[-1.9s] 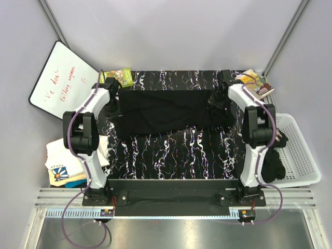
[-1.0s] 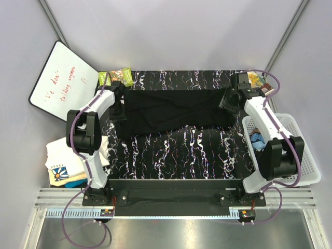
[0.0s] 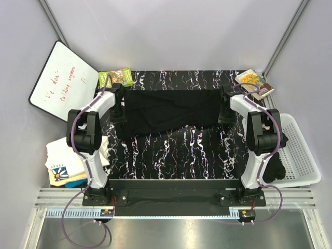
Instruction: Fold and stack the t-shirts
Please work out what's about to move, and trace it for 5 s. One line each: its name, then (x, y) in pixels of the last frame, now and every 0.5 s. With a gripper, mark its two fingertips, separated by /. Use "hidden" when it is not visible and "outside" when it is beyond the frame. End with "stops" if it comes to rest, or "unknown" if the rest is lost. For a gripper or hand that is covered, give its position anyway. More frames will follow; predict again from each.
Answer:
black t-shirt: (173, 110) (173, 110) (174, 110) (175, 110) (175, 110) (174, 115) (173, 122) (173, 122) (173, 117) (174, 114) (173, 113)
robot's left gripper: (120, 129)/(120, 129) (119, 130)/(120, 130) (116, 129)/(125, 129) (126, 129)/(135, 129) (128, 138)/(128, 138) (120, 132)/(120, 132) (111, 143)/(111, 143) (111, 130)/(112, 130) (115, 120)/(115, 120) (109, 120)/(124, 112) (104, 118)/(120, 112)
robot's right gripper: (223, 126)/(229, 127) (222, 125)/(222, 125) (228, 108)/(228, 108) (229, 110)/(229, 110) (229, 110)/(229, 110) (230, 114)/(230, 114) (228, 149)/(228, 149) (226, 141)/(226, 141) (222, 116)/(222, 116) (213, 100)/(213, 100) (210, 92)/(216, 97)

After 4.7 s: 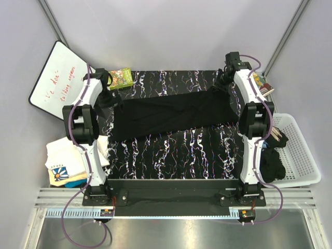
black t-shirt: (173, 113) (173, 113) (173, 113) (173, 113) (173, 113) (173, 112) (172, 112) (172, 112) (170, 113) (173, 124) (175, 131)
robot's left gripper: (106, 118)/(121, 111) (105, 118)/(121, 114) (116, 119)/(125, 117) (119, 118)/(119, 118) (116, 118)/(116, 118) (111, 119)/(111, 119) (104, 113)/(120, 109) (124, 102)/(124, 102) (127, 113)/(127, 113) (142, 148)/(142, 148) (155, 149)/(155, 149)
robot's right gripper: (211, 92)/(211, 92) (210, 91)/(218, 97) (203, 107)/(209, 113) (199, 107)/(199, 108) (200, 97)/(200, 97) (200, 86)/(200, 86) (202, 91)/(209, 96) (214, 105)/(214, 105) (209, 109)/(209, 109) (203, 96)/(203, 96) (202, 96)/(202, 96)

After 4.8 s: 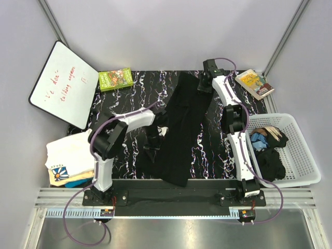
black t-shirt: (175, 131) (175, 131) (177, 129) (180, 125) (180, 124) (180, 123) stops
robot's left gripper: (154, 161)/(154, 161) (160, 130)/(160, 130) (155, 130)/(155, 130) (156, 137)/(156, 137) (146, 126)/(162, 128) (170, 154)/(184, 160) (184, 168)/(197, 175) (186, 168)/(186, 168) (175, 157)/(175, 157) (156, 155)/(174, 162) (148, 167)/(164, 166)
robot's right gripper: (199, 93)/(199, 93) (207, 95)/(207, 95) (204, 106)/(204, 106) (195, 94)/(195, 94) (206, 92)/(206, 92) (225, 98)/(226, 99) (228, 106)/(229, 107) (226, 108)/(227, 109) (217, 127)/(219, 129) (206, 143)/(213, 150) (201, 157)/(208, 164)

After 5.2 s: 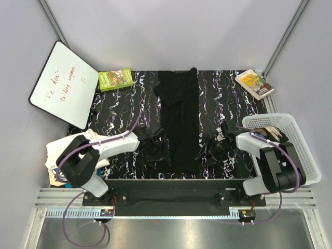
black t-shirt: (178, 121) (178, 121) (178, 111) (178, 104) stops
robot's left gripper: (155, 166)/(170, 164) (165, 166)/(165, 166) (166, 156)/(166, 156) (162, 119)/(162, 119) (157, 112)/(171, 106) (149, 121)/(164, 116) (150, 126)/(165, 121) (149, 126)/(164, 121) (150, 126)/(163, 122) (157, 129)/(160, 128) (161, 130)/(161, 130)
robot's right gripper: (195, 158)/(203, 165) (191, 166)/(194, 167) (193, 155)/(193, 155) (191, 120)/(191, 120) (191, 107)/(191, 108) (197, 95)/(202, 99) (187, 117)/(187, 117) (186, 102)/(186, 102) (188, 98)/(194, 100) (203, 117)/(211, 123) (192, 130)/(194, 131)

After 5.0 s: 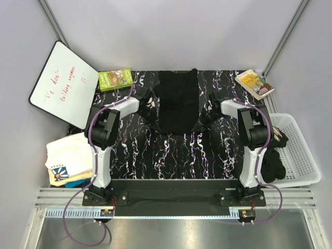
black t-shirt: (178, 102) (173, 115) (172, 114) (175, 110) (172, 105) (170, 105) stops
robot's left gripper: (161, 130)/(161, 130) (156, 147)/(156, 147) (155, 128)/(155, 128) (154, 106)/(154, 106) (147, 94)/(147, 94) (142, 98)/(152, 89) (132, 96)/(145, 88) (102, 130)/(119, 126) (96, 146)/(114, 146) (94, 152)/(110, 155) (96, 160)/(96, 160)
robot's right gripper: (193, 131)/(193, 131) (196, 139)/(196, 139) (194, 126)/(194, 126) (190, 96)/(190, 96) (180, 84)/(182, 86) (178, 83)/(185, 90) (177, 89)/(177, 89) (172, 104)/(172, 104) (175, 107)/(175, 107) (179, 107)/(179, 107) (188, 104)/(189, 104)

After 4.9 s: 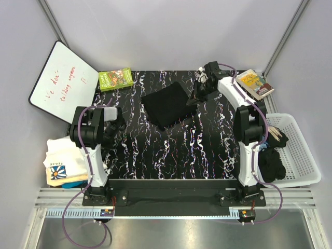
black t-shirt: (169, 105) (169, 105) (169, 105) (170, 106) (175, 115) (179, 122) (181, 123) (178, 121) (154, 121) (133, 126) (115, 133)
stack of folded white, yellow and blue t-shirts: (74, 161) (78, 159) (105, 144) stops
robot's left gripper: (96, 160)/(97, 160) (102, 156)/(103, 156) (126, 144)/(130, 144) (126, 125)/(144, 123) (142, 124)/(157, 116) (156, 137)/(171, 129) (167, 139)/(176, 134) (165, 135)/(166, 134) (145, 127)/(146, 127) (118, 131)/(119, 131) (97, 142)/(98, 142)
robot's right gripper: (188, 105)/(188, 105) (189, 105)/(189, 105) (189, 105)/(189, 105) (175, 95)/(175, 95) (178, 119)/(178, 119) (184, 129)/(184, 129) (179, 126)/(179, 126) (175, 115)/(187, 115) (180, 108)/(194, 107) (180, 114)/(194, 114) (179, 117)/(193, 116)

